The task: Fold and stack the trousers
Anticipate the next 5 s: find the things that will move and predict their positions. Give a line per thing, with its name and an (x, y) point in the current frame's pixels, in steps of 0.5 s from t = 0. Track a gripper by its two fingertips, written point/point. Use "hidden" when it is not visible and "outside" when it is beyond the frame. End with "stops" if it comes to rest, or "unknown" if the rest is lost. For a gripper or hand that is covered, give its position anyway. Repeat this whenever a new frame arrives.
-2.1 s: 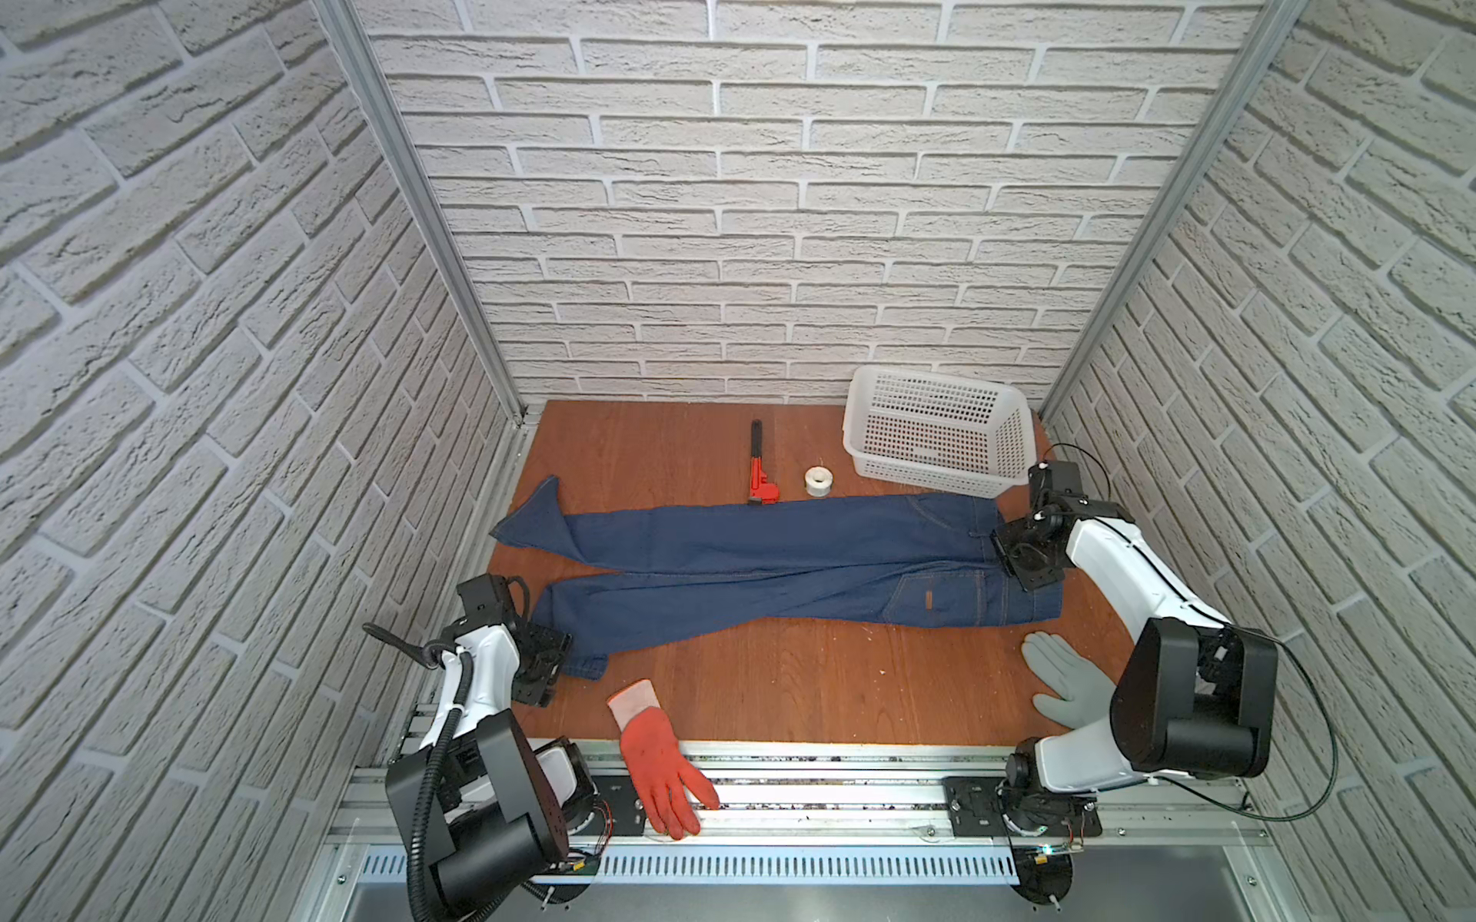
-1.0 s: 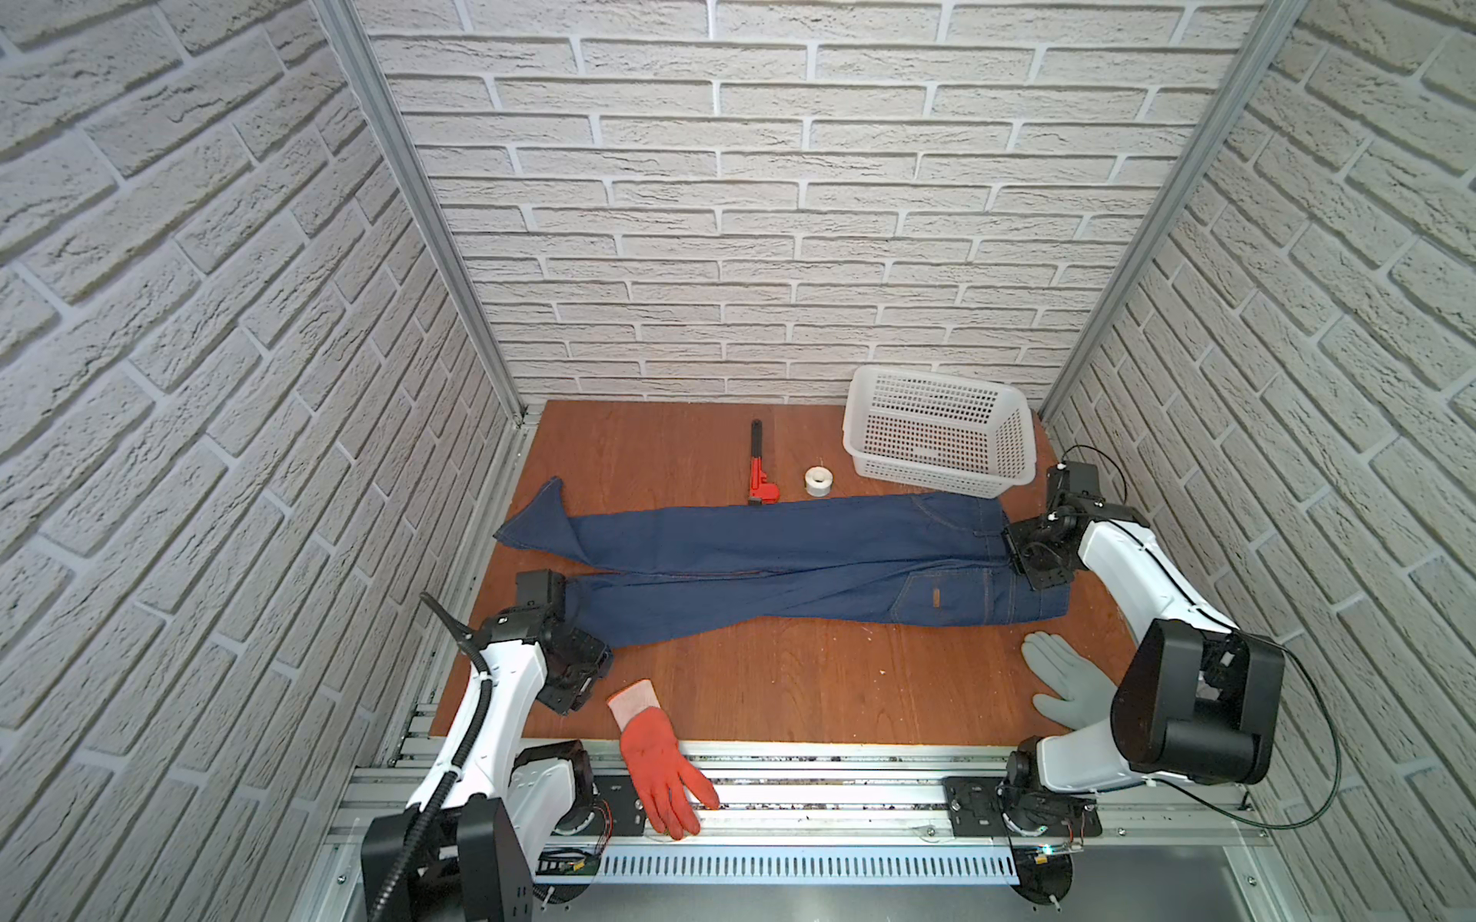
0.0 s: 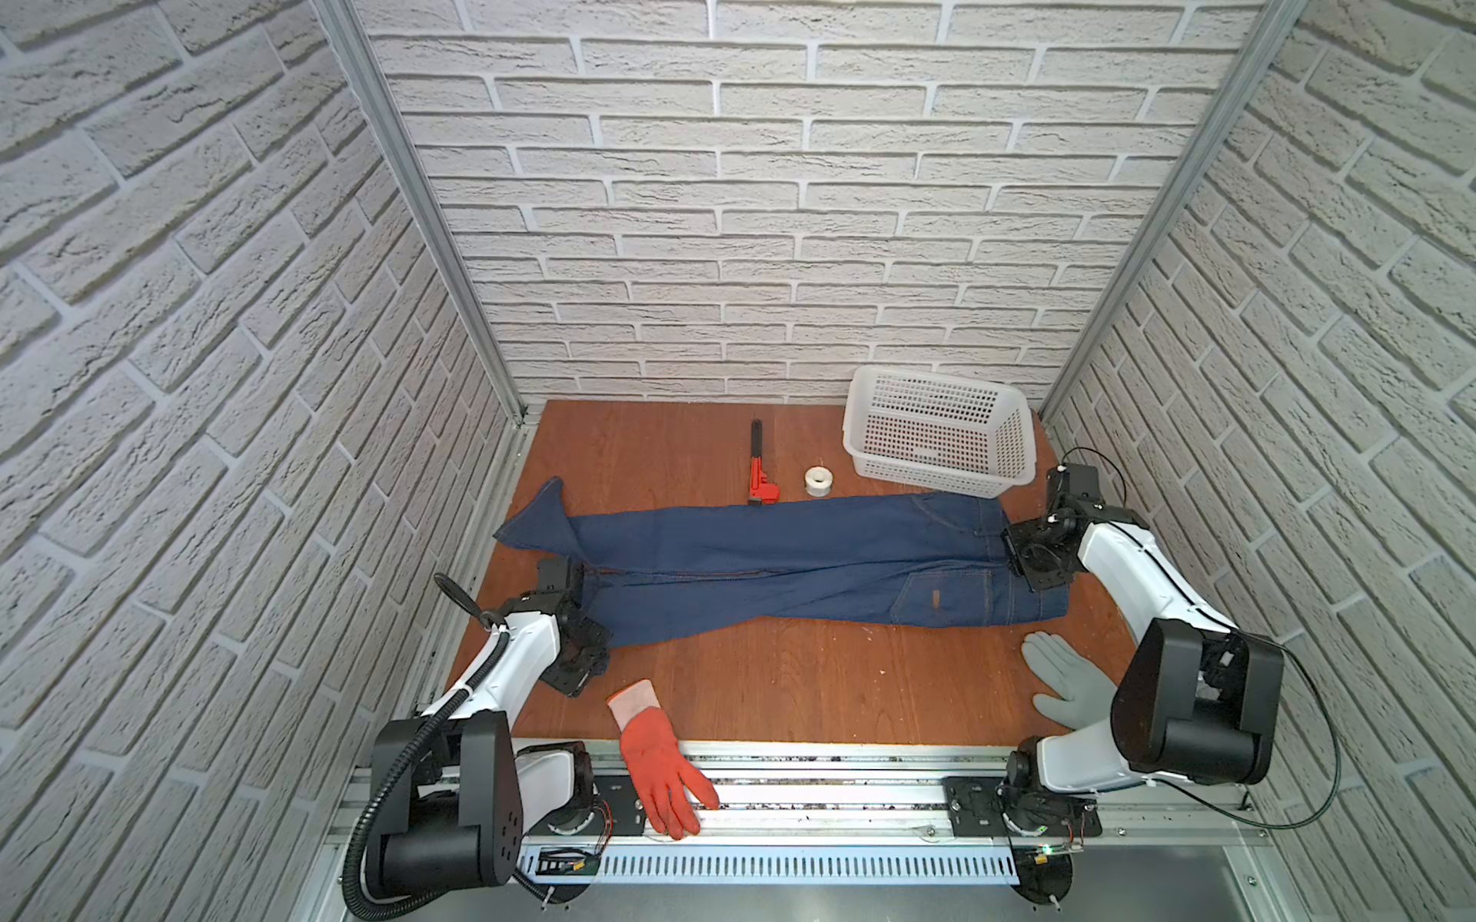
blue denim trousers: (796, 565) (798, 569) (792, 579) (786, 558) (789, 566) (798, 596) (805, 618) stops
robot's left gripper: (589, 666)/(589, 665) (453, 633)/(453, 632) (441, 649)/(441, 647) (429, 560)/(429, 559) (426, 625)/(426, 624) (433, 669)/(433, 668) (435, 674)/(435, 621) (509, 580)/(522, 539) (520, 541)/(538, 501) (544, 519)/(563, 483) (564, 507)/(587, 475)
robot's right gripper: (1011, 565)/(1012, 566) (1013, 580)/(1014, 581) (1020, 602)/(1020, 603) (1021, 554)/(1022, 555) (1028, 598)/(1029, 599) (1034, 675)/(1038, 681) (1039, 627)/(1064, 663) (950, 547)/(964, 563) (930, 534)/(943, 548) (962, 526)/(972, 541) (939, 510)/(954, 526)

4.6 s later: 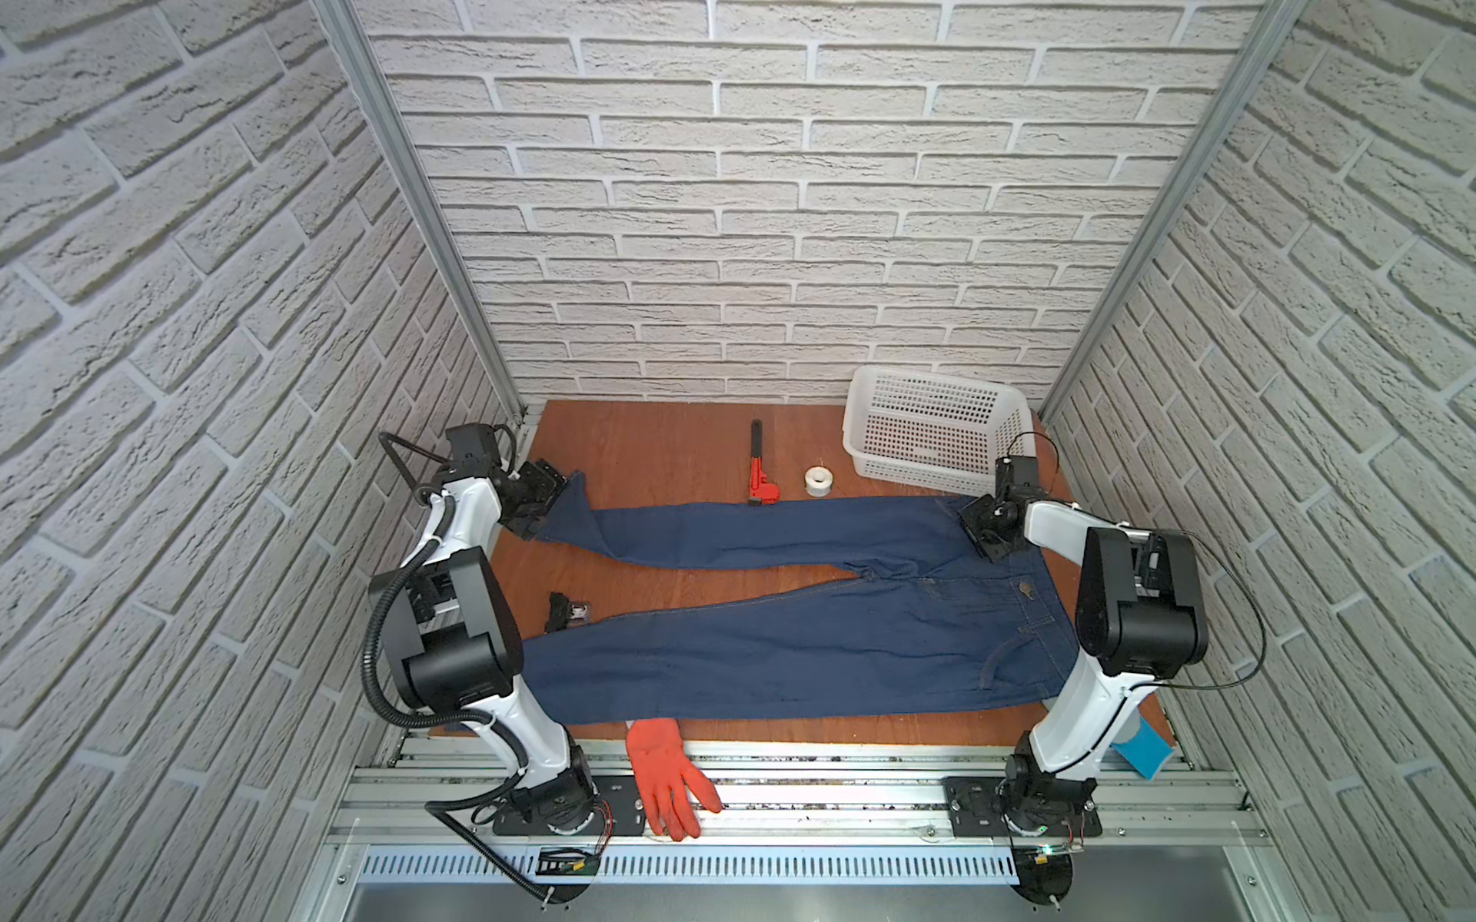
robot's left gripper: (547, 514)/(568, 479) (561, 504)/(584, 473) (547, 505)/(573, 482) (529, 539)/(549, 516) (501, 590)/(517, 564) (510, 550)/(531, 519) (525, 580)/(543, 553) (521, 551)/(537, 528) (526, 519)/(543, 496) (507, 482)/(534, 443) (501, 531)/(529, 487)
robot's right gripper: (962, 525)/(972, 540) (938, 507)/(953, 523) (932, 507)/(947, 521) (922, 542)/(928, 547) (929, 539)/(933, 543) (919, 519)/(930, 528) (922, 525)/(932, 532) (914, 521)/(919, 524) (914, 514)/(917, 517) (951, 446)/(965, 457) (1015, 502)/(1027, 514)

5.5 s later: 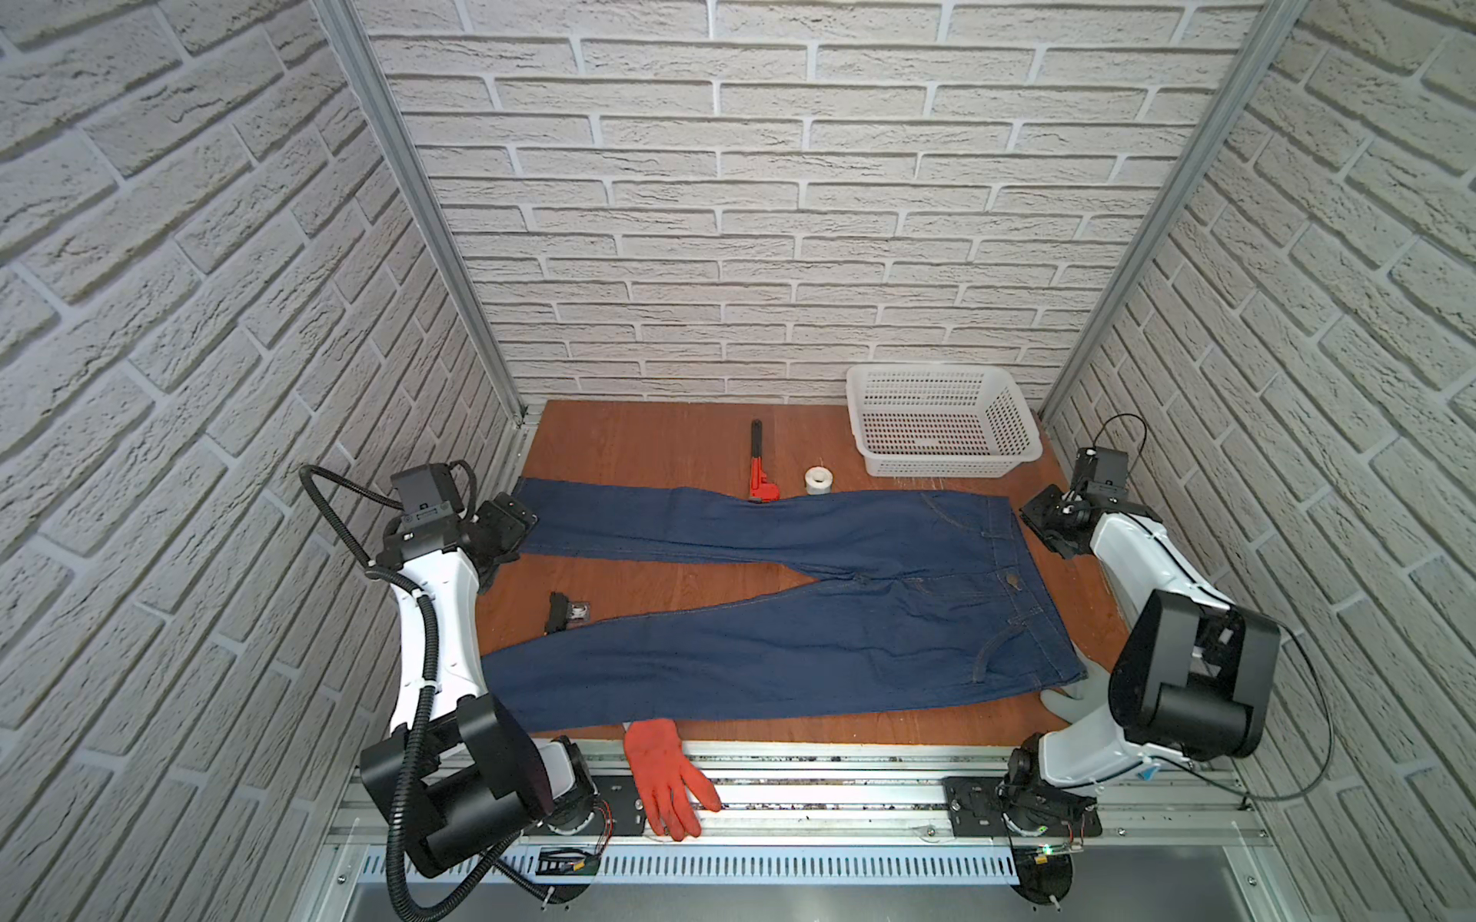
robot's left gripper: (497, 558)/(525, 511) (496, 556)/(524, 509) (494, 552)/(522, 505) (492, 546)/(521, 500) (490, 539)/(518, 494) (494, 522)/(517, 479) (511, 487)/(535, 452) (514, 475)/(544, 449) (515, 494)/(541, 476) (517, 493)/(527, 486) (526, 486)/(527, 485)
robot's right gripper: (1029, 515)/(1040, 527) (1014, 494)/(1024, 505) (1006, 493)/(1013, 501) (1004, 498)/(1007, 501) (1015, 490)/(1015, 490) (1020, 488)/(1021, 489) (1037, 488)/(1038, 488) (1051, 505)/(1051, 506) stops

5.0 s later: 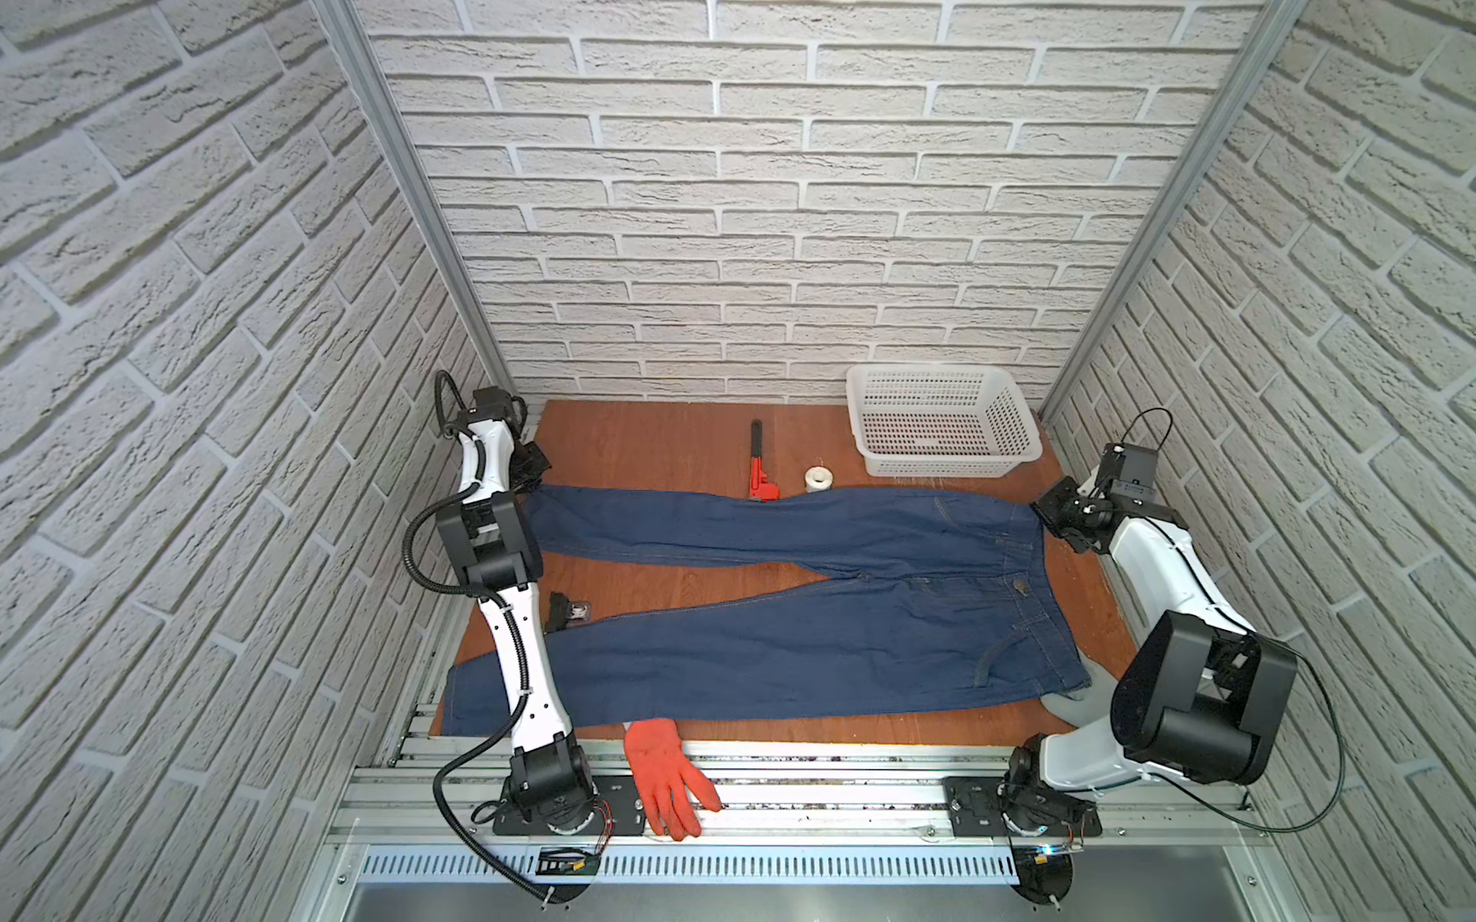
blue denim trousers: (809, 611) (807, 606) (804, 596) (801, 572) (797, 551) (793, 538) (784, 551) (771, 577) (758, 598) stops
robot's left gripper: (526, 486)/(527, 485) (497, 465)/(498, 464) (464, 478)/(465, 477) (458, 442)/(459, 441) (475, 406)/(475, 405) (480, 383)/(480, 382) (472, 454)/(472, 453) (453, 526)/(453, 525) (461, 580)/(461, 579) (465, 616)/(465, 615) (486, 639)/(485, 638)
robot's right gripper: (1040, 509)/(1041, 510) (1042, 503)/(1043, 504) (1051, 500)/(1051, 500) (1059, 447)/(1059, 447) (1047, 434)/(1047, 435) (1048, 397)/(1049, 398) (1048, 445)/(1048, 445) (1052, 482)/(1053, 483) (1067, 506)/(1067, 507) (1065, 524)/(1065, 525) (1065, 536)/(1066, 536)

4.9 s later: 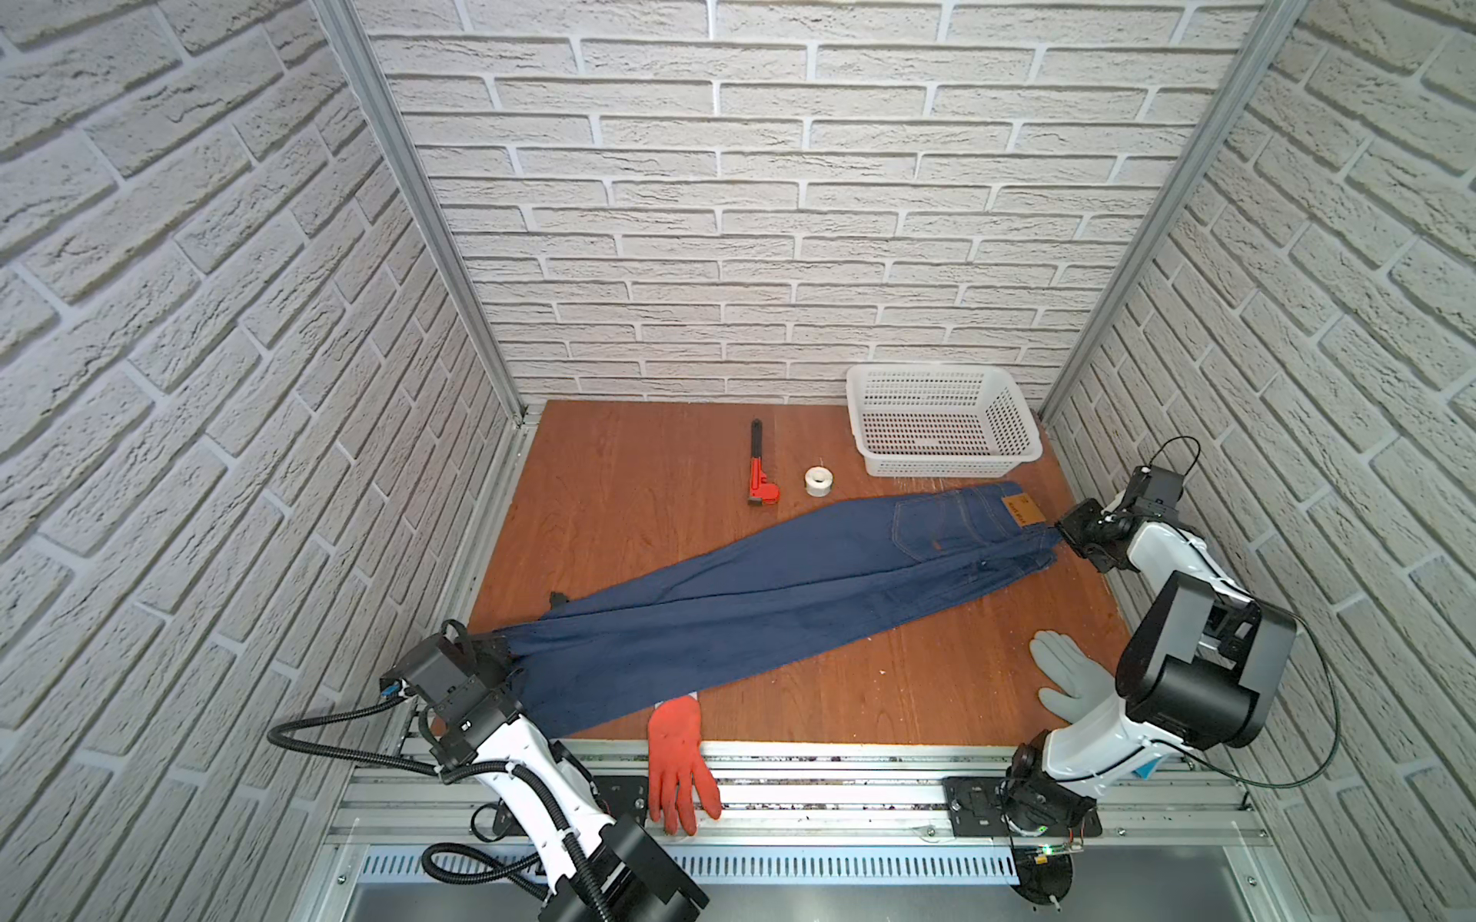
blue denim trousers: (761, 602) (761, 600) (760, 595) (769, 572) (756, 595) (756, 602) stops
robot's left gripper: (484, 640)/(483, 639) (485, 646)/(485, 644) (453, 611)/(453, 610) (407, 558)/(407, 556) (444, 610)/(444, 609) (458, 635)/(458, 634) (468, 661)/(468, 660) (468, 678)/(468, 677) (465, 687)/(465, 685) (463, 697)/(463, 695) (451, 700)/(437, 649)
robot's right gripper: (1066, 533)/(1067, 533) (1065, 541)/(1066, 541) (1065, 495)/(1065, 495) (1027, 418)/(1028, 419) (1024, 481)/(1025, 481) (1039, 520)/(1039, 521) (1053, 517)/(1053, 517) (1057, 539)/(1057, 539) (1053, 551)/(1055, 552) (1051, 553)/(1061, 561) (1039, 514)/(1064, 532)

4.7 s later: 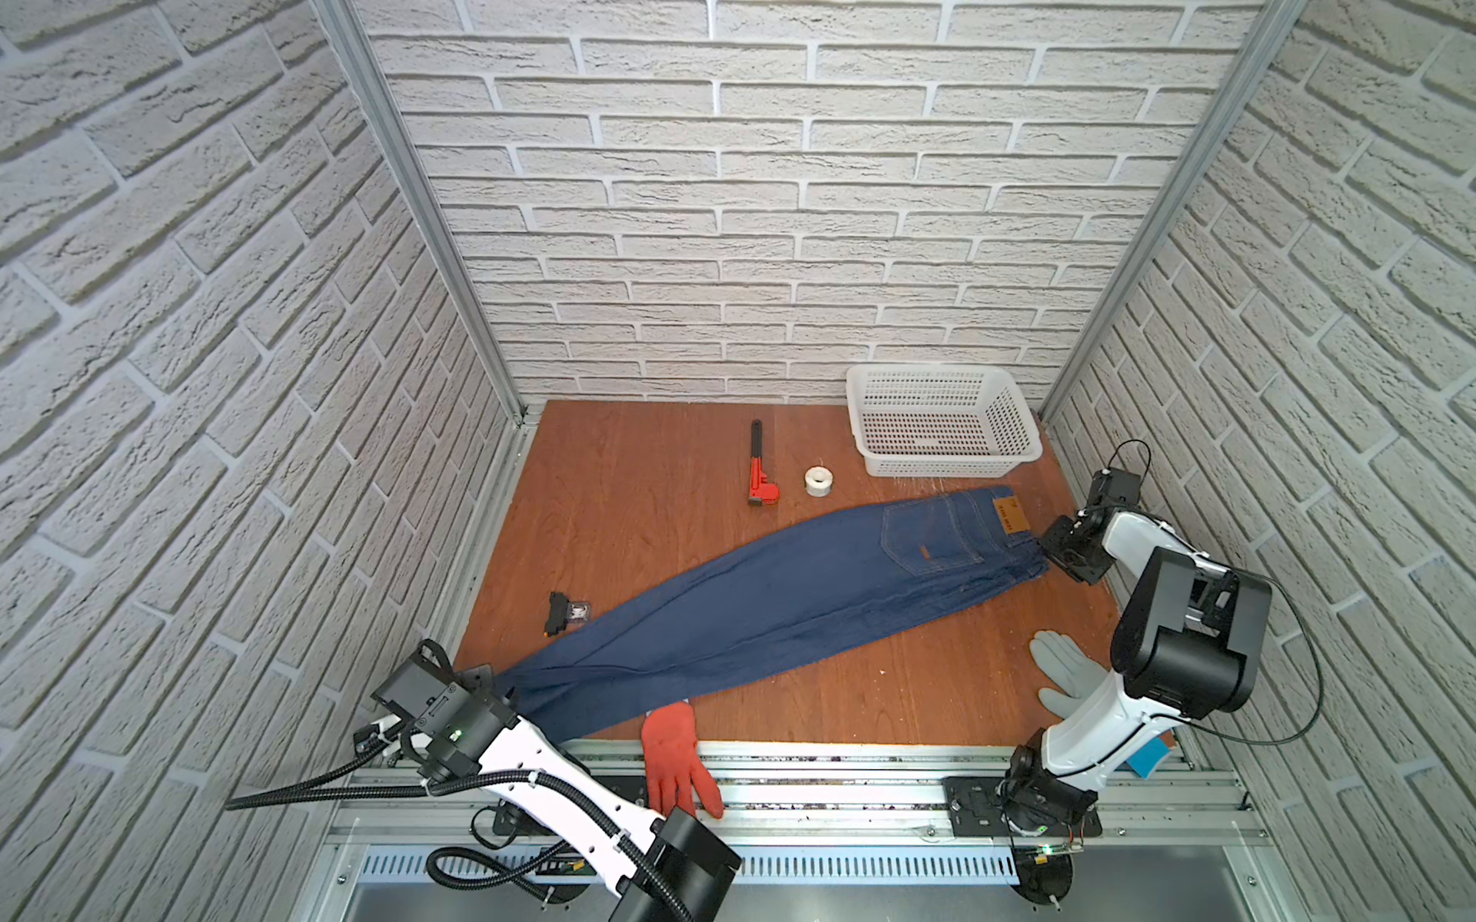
blue denim trousers: (766, 602) (766, 602) (766, 602) (766, 602) (772, 589) (781, 573) stops
red rubber glove: (676, 758) (676, 758) (676, 758) (676, 758) (667, 745) (660, 731) stops
small black clip: (563, 611) (563, 611) (563, 611) (563, 611) (565, 577) (572, 533) (585, 515) stops
robot's left gripper: (467, 713)/(458, 679) (453, 674)/(442, 627) (540, 663)/(543, 622) (561, 703)/(566, 657) (537, 665)/(545, 623) (546, 577)/(558, 541) (520, 535)/(542, 490) (487, 616)/(504, 561) (496, 613)/(511, 557) (511, 617)/(519, 563) (500, 599)/(505, 555)
robot's right gripper: (1047, 552)/(1063, 565) (998, 486)/(1024, 502) (940, 523)/(960, 534) (929, 541)/(947, 551) (936, 568)/(956, 579) (948, 593)/(968, 605) (966, 548)/(990, 565) (983, 591)/(1013, 615) (983, 609)/(1007, 633) (1001, 610)/(1002, 612) (1000, 610)/(1001, 611)

